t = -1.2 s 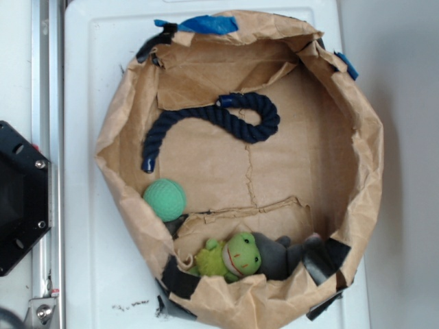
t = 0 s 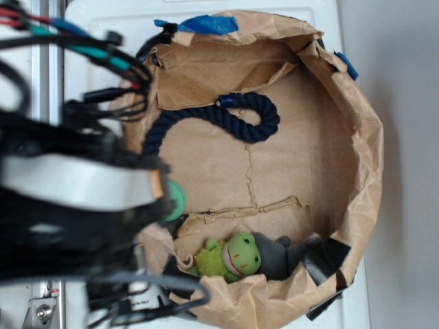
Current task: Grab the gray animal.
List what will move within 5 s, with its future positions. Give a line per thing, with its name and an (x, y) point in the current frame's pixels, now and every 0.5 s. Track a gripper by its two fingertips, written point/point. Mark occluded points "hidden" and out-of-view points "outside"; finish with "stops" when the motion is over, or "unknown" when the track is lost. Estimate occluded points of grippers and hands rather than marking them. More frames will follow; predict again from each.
robot's right gripper: (127, 150)/(143, 238) (190, 143)/(212, 218) (239, 152)/(258, 219) (245, 157)/(263, 219) (245, 157)/(262, 219) (245, 153)/(262, 221) (262, 153)/(279, 220) (265, 164)/(280, 229) (266, 164)/(279, 226) (264, 184)/(276, 245) (269, 208)/(280, 271)

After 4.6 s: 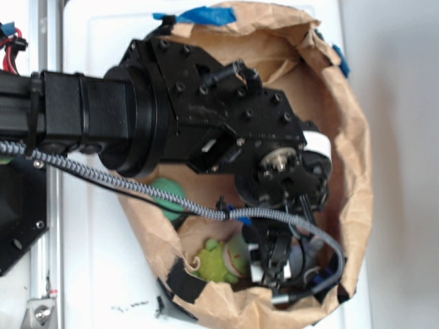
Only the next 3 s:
gray plush animal: (283, 258) (283, 259) (283, 260) hidden hidden (260, 204) (244, 161)
green plush frog: (226, 258) (226, 258) (227, 258) (227, 256) (226, 253) (229, 247) (250, 243)
robot's right gripper: (263, 191)/(275, 253) (274, 213)/(285, 275) (284, 235)/(291, 297) (290, 240)/(293, 288) (284, 225)/(288, 265) (265, 173)/(275, 216) (235, 122)/(256, 170)

